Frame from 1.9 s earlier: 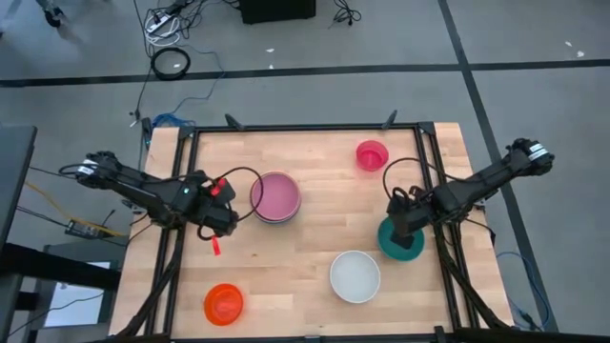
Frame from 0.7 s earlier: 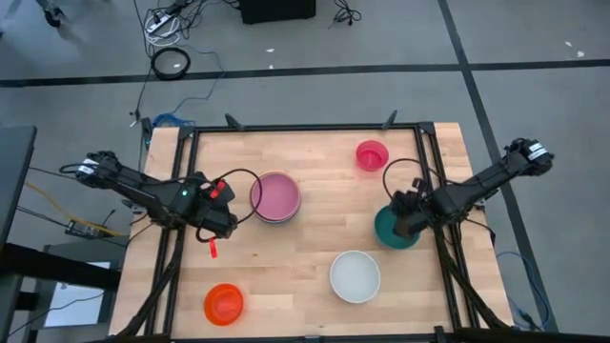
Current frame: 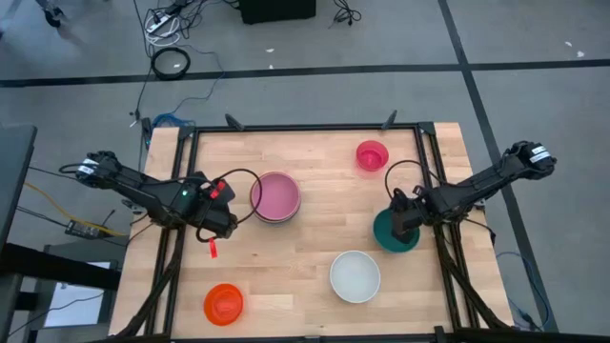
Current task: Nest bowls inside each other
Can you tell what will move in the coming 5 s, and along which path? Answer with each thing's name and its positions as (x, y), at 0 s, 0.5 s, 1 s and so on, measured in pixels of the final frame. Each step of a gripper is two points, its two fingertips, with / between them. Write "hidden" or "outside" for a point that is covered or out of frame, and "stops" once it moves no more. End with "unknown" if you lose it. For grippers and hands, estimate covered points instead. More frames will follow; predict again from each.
teal bowl: (396, 230) (374, 224) (335, 204) (301, 196) (280, 192) (277, 194) stops
robot's left gripper: (221, 197)/(225, 203) (221, 197)/(225, 203) (227, 197)/(231, 203) (247, 194)/(251, 200) (247, 177)/(251, 183) (241, 171)/(245, 177) (241, 171)/(245, 178) (241, 194)/(244, 200) (251, 216)/(254, 222) stops
robot's right gripper: (399, 218)/(401, 213) (380, 202)/(380, 202) (339, 183)/(339, 183) (298, 173)/(298, 173) (284, 171)/(284, 171) (284, 177)/(285, 174) (283, 178)/(287, 170) (337, 205)/(339, 195) (370, 240)/(373, 232) (367, 257)/(370, 250) (367, 261)/(369, 254)

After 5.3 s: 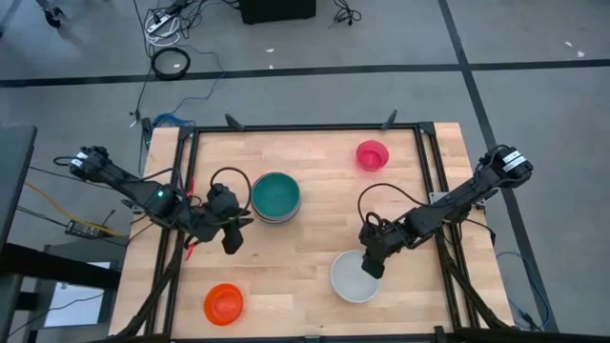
white bowl: (356, 276) (334, 247) (312, 218) (291, 195) (279, 195) stops
robot's left gripper: (251, 213)/(254, 219) (251, 211)/(254, 218) (251, 210)/(254, 216) (260, 203)/(263, 210) (260, 201)/(263, 208) (260, 201)/(263, 208) (253, 208)/(256, 214) (230, 248)/(232, 254) (218, 278)/(218, 285) (218, 282)/(218, 290) (225, 287)/(225, 294)
robot's right gripper: (364, 259)/(366, 253) (361, 251)/(361, 251) (319, 204)/(319, 204) (296, 171)/(296, 171) (284, 178)/(284, 176) (284, 180)/(287, 171) (313, 171)/(316, 162) (350, 173)/(354, 165) (369, 194)/(373, 187) (364, 203)/(368, 196) (365, 203)/(368, 195)

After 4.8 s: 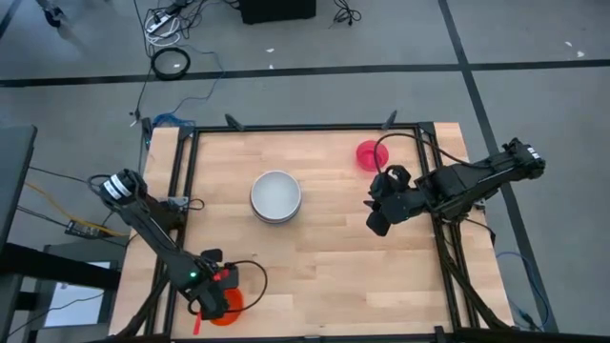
orange bowl: (223, 304) (224, 309) (248, 255) (270, 203) (275, 194) stops
robot's left gripper: (221, 283)/(221, 290) (226, 290)/(226, 291) (241, 247)/(241, 247) (266, 184)/(266, 184) (272, 178)/(272, 179) (275, 178)/(276, 182) (278, 178)/(280, 187) (277, 189)/(278, 199) (262, 217)/(264, 227) (253, 225)/(256, 235) (250, 231)/(253, 241)
robot's right gripper: (364, 203)/(368, 195) (364, 202)/(368, 195) (364, 198)/(368, 191) (364, 195)/(368, 188) (364, 197)/(368, 189) (364, 193)/(368, 186) (369, 181)/(374, 175) (360, 161)/(365, 156) (359, 161)/(364, 156) (359, 162)/(363, 157) (364, 159)/(364, 159)

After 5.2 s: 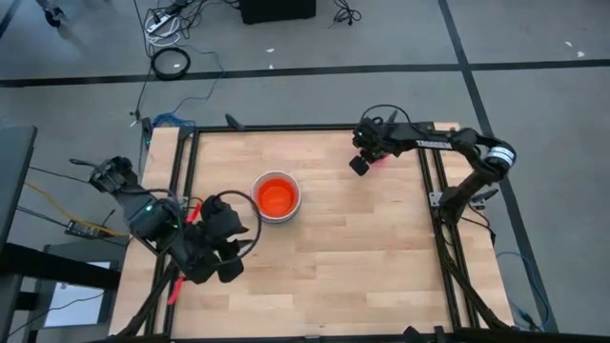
small hot pink bowl: (376, 149) (330, 162) (295, 186) (279, 191) (277, 192) (274, 195) (274, 195) (275, 194) (275, 194) (275, 194) (282, 193)
robot's left gripper: (248, 230)/(252, 240) (237, 213)/(243, 222) (237, 213)/(242, 222) (237, 213)/(242, 221) (237, 212)/(242, 220) (237, 211)/(242, 220) (237, 211)/(242, 220) (237, 211)/(242, 220) (222, 208)/(229, 213) (233, 209)/(240, 213) (247, 203)/(253, 207)
robot's right gripper: (364, 157)/(364, 157) (330, 172)/(330, 172) (297, 204)/(297, 204) (282, 211)/(282, 211) (281, 209)/(281, 208) (283, 217)/(282, 209) (281, 207)/(281, 201) (287, 211)/(287, 208) (305, 201)/(305, 196) (330, 197)/(331, 192) (324, 204)/(324, 199)

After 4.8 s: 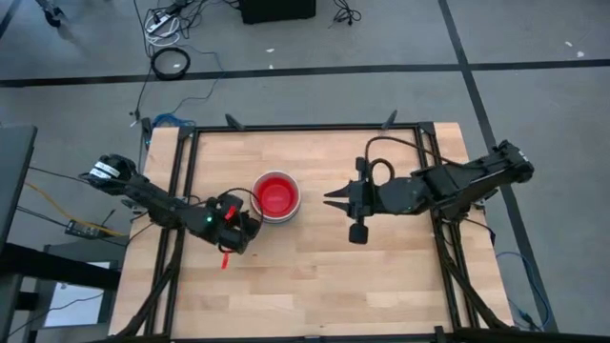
teal bowl: (275, 196) (291, 192) (306, 192) stops
white bowl: (275, 195) (291, 191) (306, 191) stops
orange bowl: (275, 196) (291, 192) (306, 192) stops
small hot pink bowl: (275, 194) (291, 191) (306, 191) stops
light pink bowl: (275, 196) (291, 193) (306, 193) stops
pale grey-green bowl: (275, 200) (291, 196) (306, 196) stops
robot's left gripper: (243, 208)/(249, 211) (259, 193)/(265, 197) (277, 186)/(282, 190) (275, 174)/(277, 182) (213, 167)/(209, 179) (203, 145)/(204, 157) (194, 155)/(194, 165) (203, 168)/(203, 177) (222, 180)/(223, 189) (224, 177)/(226, 186) (229, 182)/(230, 191)
robot's right gripper: (325, 202)/(326, 197) (324, 203)/(324, 199) (324, 204)/(325, 199) (328, 208)/(328, 204) (332, 227)/(330, 222) (400, 160)/(398, 155) (418, 162)/(417, 157) (420, 173)/(419, 169) (391, 186)/(391, 182) (381, 184)/(380, 180) (376, 190)/(375, 186)

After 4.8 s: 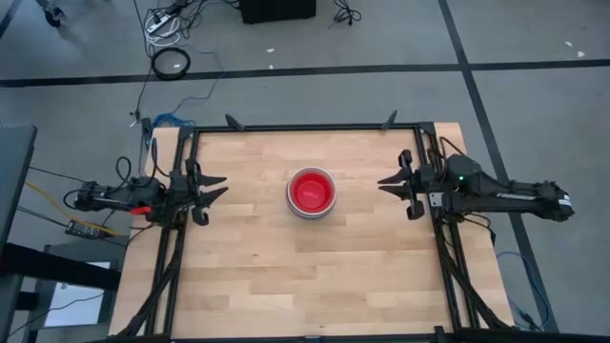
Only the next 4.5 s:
robot's left gripper: (226, 180)/(228, 188) (236, 192)/(236, 201) (238, 207)/(237, 215) (238, 201)/(238, 210) stops
robot's right gripper: (379, 186)/(378, 182) (374, 194)/(374, 190) (373, 199)/(372, 196) (372, 194)/(372, 191) stops

